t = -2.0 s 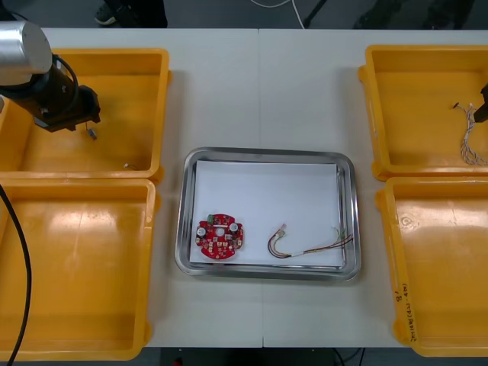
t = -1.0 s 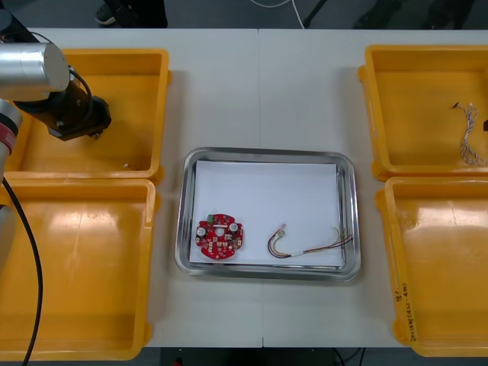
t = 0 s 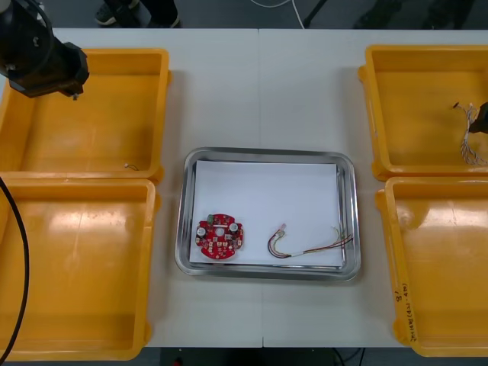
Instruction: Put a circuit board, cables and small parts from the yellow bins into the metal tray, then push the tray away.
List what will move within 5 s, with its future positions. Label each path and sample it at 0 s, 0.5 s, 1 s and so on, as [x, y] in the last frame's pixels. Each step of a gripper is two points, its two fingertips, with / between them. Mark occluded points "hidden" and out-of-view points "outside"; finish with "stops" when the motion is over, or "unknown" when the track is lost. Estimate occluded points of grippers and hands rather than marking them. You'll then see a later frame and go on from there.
small silver motor with wires: [73, 92] [111, 88] [146, 118] [177, 137] [205, 155] [222, 172] [222, 179] [221, 186] stops
gray and white cable bundle: [470, 137] [470, 137] [470, 137] [470, 137] [469, 137] [466, 136] [474, 119] [481, 101] [466, 68] [419, 81] [361, 127]
left gripper: [72, 95]/[79, 93] [108, 92]/[116, 88] [143, 120]/[151, 117] [173, 137]/[181, 135] [201, 154]/[209, 153] [218, 170]/[226, 170] [217, 179]/[225, 179] [216, 188]/[224, 188] [204, 177]/[231, 174] [177, 145]/[208, 136] [131, 120]/[163, 109]
right gripper: [470, 133]/[479, 122] [457, 133]/[483, 140] [456, 134]/[483, 141] [458, 135]/[478, 139] [460, 135]/[472, 138] [460, 134]/[466, 136] [472, 119]/[477, 120] [485, 103]/[486, 105] [469, 68]/[474, 71] [418, 77]/[424, 81] [357, 123]/[363, 127]

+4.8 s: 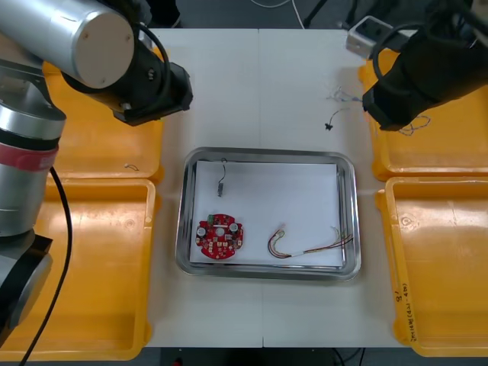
gray and white cable bundle: [374, 112] [342, 150] [308, 161] [299, 173] [297, 187] [298, 191] [300, 189] [303, 187] stops
left gripper: [146, 121]/[179, 109] [108, 118]/[139, 108] [84, 136]/[115, 131] [94, 146]/[123, 140] [111, 152]/[139, 145] [118, 158]/[146, 150] [120, 162]/[147, 155] [122, 166]/[147, 159] [129, 165]/[140, 161] [131, 165]/[137, 162] [133, 150]/[141, 148]
right gripper: [371, 106]/[377, 110] [337, 149]/[343, 152] [307, 161]/[313, 164] [300, 173]/[306, 176] [297, 187]/[304, 190] [298, 190]/[305, 197] [299, 188]/[308, 199] [303, 181]/[315, 197] [319, 161]/[334, 177] [342, 138]/[362, 150] [396, 111]/[416, 122]

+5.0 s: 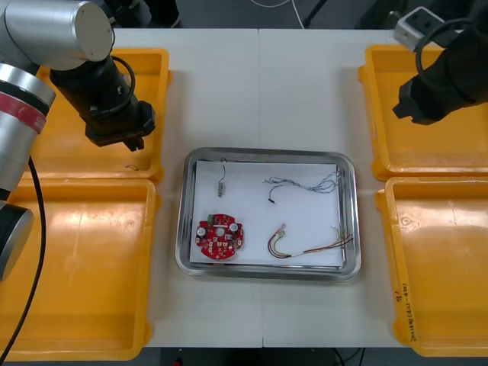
small silver motor with wires: [134, 169] [134, 169] [134, 170] [135, 171] [134, 168] [128, 152] [122, 135] [114, 122] [103, 121] [100, 124] [100, 124]
left gripper: [133, 150]/[141, 148] [119, 154]/[146, 147] [122, 160]/[142, 155] [124, 167]/[137, 164] [125, 168]/[131, 166] [115, 148]/[122, 146] [105, 128]/[112, 126] [95, 112]/[102, 109] [84, 113]/[93, 110] [77, 118]/[95, 112] [75, 114]/[102, 108]
right gripper: [396, 111]/[416, 122] [453, 127]/[480, 136] outside outside outside outside outside [476, 192]/[476, 184] stops

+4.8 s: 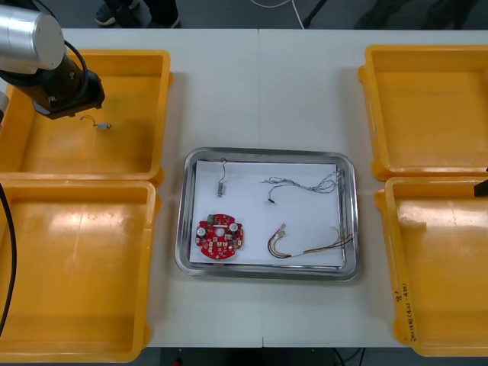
small silver motor with wires: [100, 124] [100, 124] hidden hidden hidden hidden hidden hidden [110, 126] stops
left gripper: [72, 116]/[100, 108] [79, 112]/[105, 109] [88, 125]/[113, 122] [93, 130]/[115, 127] [96, 129]/[113, 126] [98, 127]/[112, 125] [98, 126]/[115, 123] [98, 124]/[118, 121] [98, 124]/[120, 121] [106, 127]/[114, 126] [106, 127]/[114, 126]

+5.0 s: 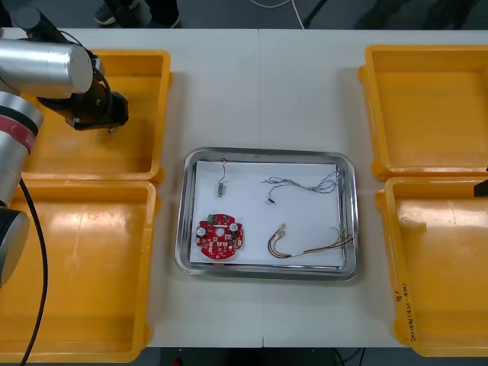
small silver motor with wires: [110, 127] [114, 111] [120, 106] [144, 115] [185, 142] [225, 172] [243, 188] hidden hidden hidden [240, 197]
left gripper: [106, 127]/[114, 126] [110, 111]/[119, 110] [116, 107]/[125, 104] [140, 115]/[149, 112] [181, 141]/[189, 139] [221, 170]/[230, 170] [240, 187]/[248, 187] [240, 192]/[247, 192] [238, 194]/[246, 194] [236, 196]/[244, 196] [227, 193]/[249, 193]

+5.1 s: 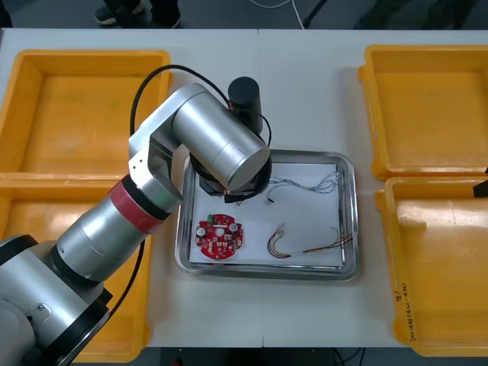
left gripper: [225, 192]/[250, 192] [196, 162]/[226, 158] [143, 156]/[175, 151] [89, 150]/[123, 145] [70, 167]/[101, 162] [60, 189]/[86, 185] [50, 211]/[71, 208] [45, 210]/[65, 206] [42, 210]/[61, 205] [48, 212]/[67, 207] [49, 212]/[68, 207]
right gripper: [474, 196]/[474, 188] [477, 198]/[477, 189] [475, 197]/[475, 188] [474, 196]/[473, 188] [431, 207]/[429, 196] [379, 221]/[374, 206] [326, 236]/[319, 216] [300, 266]/[297, 243] [275, 289]/[275, 265] [260, 288]/[260, 265] [262, 293]/[263, 270]

